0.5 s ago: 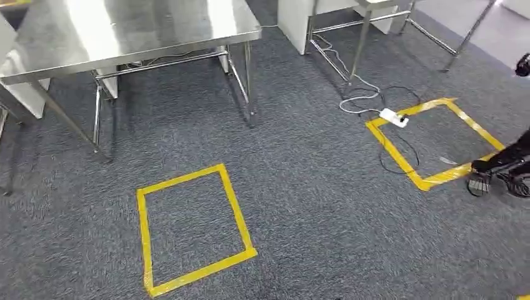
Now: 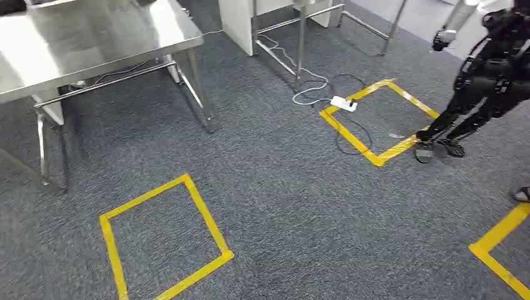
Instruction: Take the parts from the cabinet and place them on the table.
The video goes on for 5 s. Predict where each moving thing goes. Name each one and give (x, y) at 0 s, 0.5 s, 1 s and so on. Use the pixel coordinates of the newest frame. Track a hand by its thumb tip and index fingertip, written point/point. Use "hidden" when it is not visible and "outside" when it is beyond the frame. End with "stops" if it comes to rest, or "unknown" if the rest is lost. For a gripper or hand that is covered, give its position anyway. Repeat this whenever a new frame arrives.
human hand on the left: outside outside outside (378, 60)/(372, 65) (327, 52)/(322, 57) (277, 44)/(273, 49) (227, 41)/(224, 47) (176, 48)/(173, 54) (121, 60)/(119, 67) (56, 82)/(55, 88) outside
human hand on the right: outside outside outside (462, 80)/(460, 89) (406, 63)/(405, 71) (351, 46)/(351, 54) (297, 38)/(300, 44) (246, 36)/(250, 42) (194, 40)/(197, 45) (137, 53)/(141, 58) (80, 70)/(87, 75)
left robot hand: (440, 43)/(433, 51) (381, 34)/(375, 41) (323, 24)/(317, 31) (265, 15)/(258, 21) (209, 20)/(203, 26) (153, 25)/(148, 32) (96, 37)/(91, 45) (27, 59)/(23, 68) outside outside outside
right robot hand: outside outside outside (356, 3)/(360, 6) outside outside outside (108, 9)/(113, 13) (51, 23)/(58, 28) outside outside

